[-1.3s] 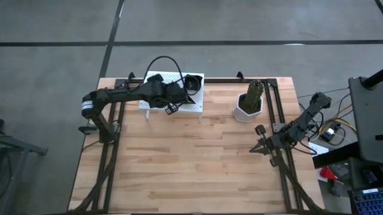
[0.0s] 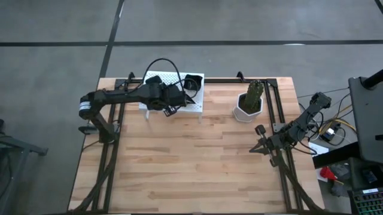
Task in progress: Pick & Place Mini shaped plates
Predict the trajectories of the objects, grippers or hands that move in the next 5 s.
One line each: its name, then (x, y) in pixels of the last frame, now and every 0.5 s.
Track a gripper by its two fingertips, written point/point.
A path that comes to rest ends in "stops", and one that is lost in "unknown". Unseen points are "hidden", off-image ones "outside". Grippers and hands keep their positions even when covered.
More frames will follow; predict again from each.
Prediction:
robot's left gripper: (164, 92)/(164, 92) (179, 113)/(179, 113) (174, 136)/(174, 136) (161, 138)/(161, 138) (152, 136)/(152, 136) (148, 131)/(148, 131) stops

